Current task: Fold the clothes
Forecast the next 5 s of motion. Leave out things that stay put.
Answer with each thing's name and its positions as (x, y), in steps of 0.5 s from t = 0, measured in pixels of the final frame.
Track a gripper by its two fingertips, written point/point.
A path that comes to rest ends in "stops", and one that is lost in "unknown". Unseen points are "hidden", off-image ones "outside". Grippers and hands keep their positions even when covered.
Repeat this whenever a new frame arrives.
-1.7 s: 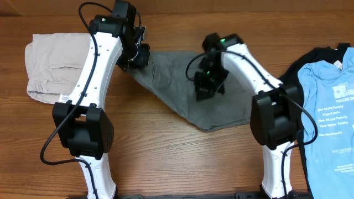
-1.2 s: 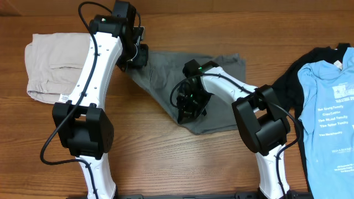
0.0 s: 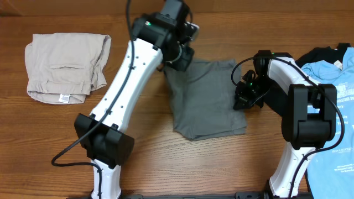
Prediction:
dark grey shorts: (207, 97) (208, 97) (209, 97) (209, 98) (210, 98) (210, 98) (211, 98) (212, 98) (212, 99) (209, 97) (199, 91)
robot's left gripper: (183, 63)/(184, 64) (205, 74)/(207, 75) (215, 81)/(217, 81) (212, 79)/(225, 80) (206, 64)/(209, 64) (195, 69)/(199, 70) (195, 70)/(198, 70) (201, 78)/(202, 78) (203, 89)/(203, 89) (205, 104)/(206, 104) (195, 126)/(196, 127)
robot's right gripper: (235, 109)/(235, 109) (235, 109)/(235, 109) (235, 109)/(235, 109) (252, 91)/(253, 92) (232, 84)/(232, 84) (238, 116)/(238, 116) (240, 106)/(240, 106) (236, 65)/(236, 65) (238, 62)/(241, 64) (265, 38)/(286, 53) (265, 38)/(286, 54)

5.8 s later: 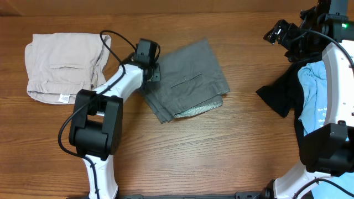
dark grey shorts: (184, 81) (180, 81) (175, 81) (173, 81) (173, 81) (173, 81) (173, 81) (172, 82) (169, 77) (162, 67) (123, 56)
robot's left gripper: (146, 74)/(153, 74) (177, 82)/(185, 83) (175, 114)/(178, 114) (146, 106)/(154, 107) (134, 97)/(160, 94) (127, 105)/(150, 98) (130, 106)/(150, 99) (137, 103)/(146, 100) (136, 96)/(137, 96) (130, 63)/(131, 63) (94, 53)/(95, 53)

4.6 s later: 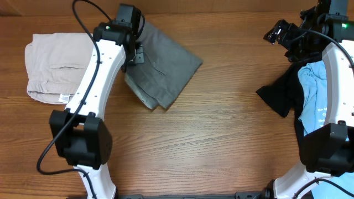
dark grey shorts: (159, 65) (118, 55) (94, 52) (77, 53) (71, 59) (70, 66) (69, 68) stops
robot's left gripper: (127, 60)/(128, 60) (88, 54)/(89, 54) (71, 50)/(72, 49) (44, 58)/(44, 57) (32, 62)/(33, 62) (30, 70)/(31, 69) (32, 68)/(33, 68) (45, 90)/(45, 90) (50, 71)/(50, 70) (104, 68)/(104, 68) (86, 83)/(86, 83)

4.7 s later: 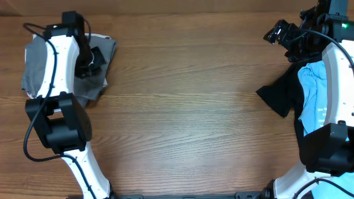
robot's left gripper: (98, 75)/(99, 75) (89, 92)/(89, 92) (76, 68)/(87, 60) (70, 68)/(93, 50) stops
robot's right gripper: (265, 38)/(286, 54) (265, 38)/(286, 54) (265, 38)/(286, 54) (265, 38)/(286, 54) (264, 38)/(285, 54) (247, 36)/(276, 42) (312, 169)/(351, 159) (304, 183)/(341, 176) (265, 121)/(294, 117) (254, 111)/(281, 107) (252, 111)/(278, 109)

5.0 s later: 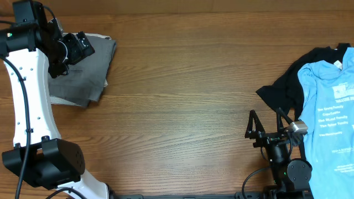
robot's left gripper: (70, 68)/(94, 51) (70, 68)/(94, 51) (70, 68)/(94, 51) (70, 68)/(94, 51) (70, 68)/(94, 51) (70, 68)/(94, 51) (69, 61)/(97, 45) (51, 111)/(89, 102) (84, 144)/(114, 136) (90, 118)/(118, 115) (94, 120)/(119, 116)
robot's right gripper: (252, 111)/(278, 109) (254, 111)/(280, 112) (248, 114)/(278, 110) stops

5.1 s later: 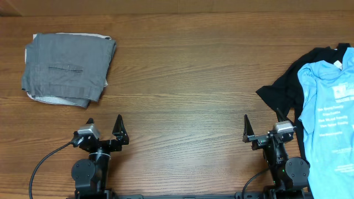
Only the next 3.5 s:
robot's left gripper: (94, 119)/(120, 116) (91, 117)/(122, 118) (88, 118)/(118, 116) stops

